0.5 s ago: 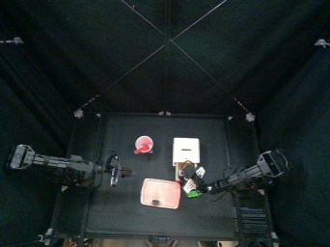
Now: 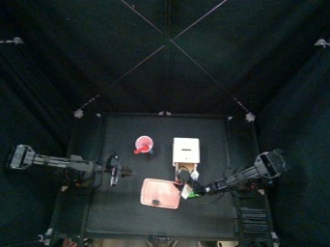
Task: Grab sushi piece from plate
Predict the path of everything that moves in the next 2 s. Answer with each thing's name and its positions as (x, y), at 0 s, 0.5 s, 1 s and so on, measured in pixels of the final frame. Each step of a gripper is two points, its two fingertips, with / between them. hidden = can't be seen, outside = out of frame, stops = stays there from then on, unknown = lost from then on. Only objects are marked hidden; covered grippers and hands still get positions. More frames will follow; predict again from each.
robot's right gripper: (174, 186)/(179, 177) (164, 205)/(165, 193) (158, 210)/(159, 198) (155, 207)/(157, 196) (155, 205)/(156, 196)

